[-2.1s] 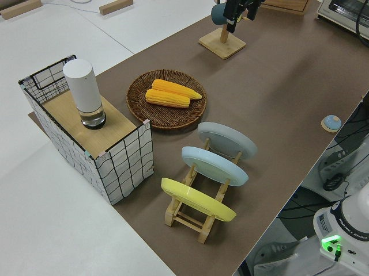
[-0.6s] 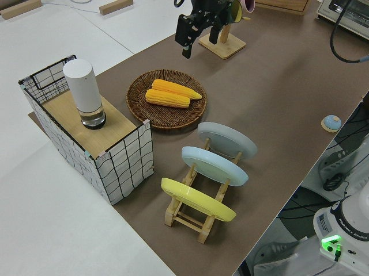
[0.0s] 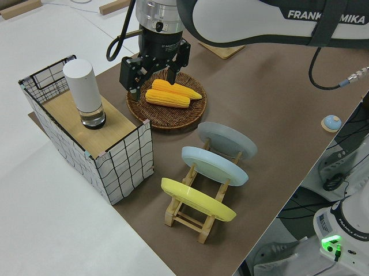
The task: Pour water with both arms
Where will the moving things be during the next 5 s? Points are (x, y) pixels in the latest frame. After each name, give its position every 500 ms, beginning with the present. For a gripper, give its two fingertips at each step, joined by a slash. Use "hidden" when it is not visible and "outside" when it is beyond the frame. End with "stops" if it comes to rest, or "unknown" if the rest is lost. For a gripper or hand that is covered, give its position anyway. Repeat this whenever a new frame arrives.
clear water bottle with white sleeve: (85, 94) (85, 94) (85, 94) (85, 94) (84, 94) (84, 94) (83, 94) (83, 93) (83, 91) (84, 82) (87, 72)
robot's left gripper: (169, 83)/(137, 98) (134, 101)/(99, 118) (106, 94)/(76, 116) (100, 89)/(70, 109) (100, 89)/(69, 108) (97, 92)/(73, 106) (95, 93)/(74, 105) (94, 92)/(74, 105) (93, 90)/(73, 103) (94, 79)/(73, 93) (98, 73)/(77, 87)
robot's right gripper: outside outside/(266, 4) outside outside outside outside outside outside outside outside outside

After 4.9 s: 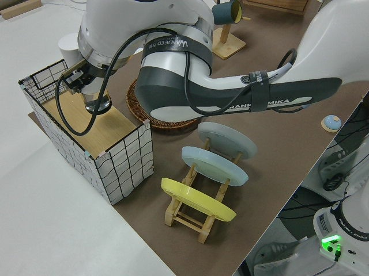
clear water bottle with white sleeve: (85, 74) (98, 58) (110, 41) (144, 38) (178, 35) (204, 36) (212, 45) (219, 54) (223, 58) (229, 58) (239, 57)
pink mug: hidden hidden hidden hidden hidden (270, 71) (264, 76) (258, 82) (255, 84) stops
robot's left gripper: (98, 75)/(77, 88) (105, 61)/(83, 75) (123, 43)/(103, 57) (150, 32)/(133, 46) (188, 30)/(174, 44) (213, 40)/(203, 53) (225, 54)/(215, 66) (227, 60)/(218, 72) (228, 60)/(218, 72) (229, 59)/(219, 72) (240, 59)/(230, 70)
robot's right gripper: outside outside (293, 11)/(293, 12) (293, 30)/(292, 31) (286, 51)/(286, 51) (281, 65)/(280, 65) (273, 77)/(272, 78) (268, 79)/(267, 79) (269, 80)/(261, 81) (276, 66)/(259, 67) (294, 36)/(277, 37)

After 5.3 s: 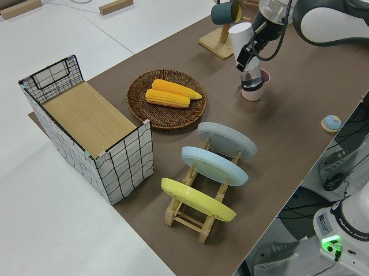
clear water bottle with white sleeve: (246, 57) (265, 66) (273, 70) (281, 74) (286, 77) (284, 79) (283, 80) (281, 81) stops
robot's left gripper: (251, 59)/(240, 69) (270, 68)/(259, 78) (285, 73)/(274, 83) (291, 78)/(280, 86) (289, 81)/(279, 89) (287, 84)/(277, 92) stops
robot's right gripper: (312, 4)/(297, 9) outside outside outside outside outside outside stops

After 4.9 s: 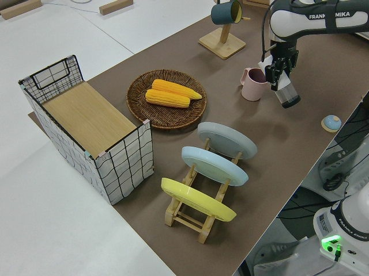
clear water bottle with white sleeve: (279, 82) (283, 83) (284, 84) (284, 83) (285, 82) (284, 79) (283, 78) (283, 77) stops
robot's left gripper: (284, 82)/(274, 90) (290, 84)/(280, 92) (290, 83)/(280, 91) (290, 84)/(280, 93) (291, 82)/(281, 91) (290, 81)/(281, 89) (290, 78)/(281, 86) (289, 78)/(280, 87) (286, 76)/(279, 84) (290, 77)/(283, 84) (290, 76)/(284, 84)

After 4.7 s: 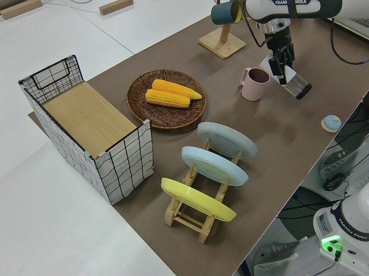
clear water bottle with white sleeve: (285, 75) (284, 74) (283, 73) (284, 73) (286, 74) (288, 75) (287, 72) (285, 72) (280, 72) (261, 62) (242, 51)
robot's left gripper: (290, 77)/(283, 85) (291, 77)/(284, 84) (288, 74)/(281, 81) (290, 73)/(283, 80) (291, 72)/(285, 79) (293, 76)/(286, 84) (288, 72)/(282, 81) (288, 75)/(282, 85) (285, 73)/(279, 83) (262, 68)/(256, 78) (241, 54)/(235, 66)

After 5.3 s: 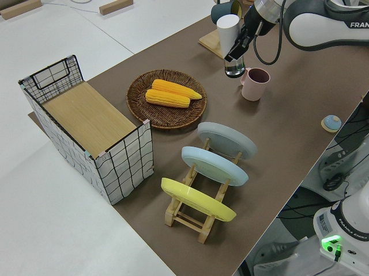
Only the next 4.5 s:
clear water bottle with white sleeve: (231, 46) (219, 39) (203, 35) (163, 49) (122, 64) (96, 81) (89, 96) (88, 101) stops
robot's left gripper: (233, 47)/(227, 60) (225, 42)/(219, 55) (208, 33)/(200, 45) (165, 33)/(152, 45) (128, 47)/(110, 58) (108, 84)/(87, 96) (100, 96)/(79, 109) (99, 100)/(79, 113) (101, 93)/(69, 112) (114, 102)/(81, 123)

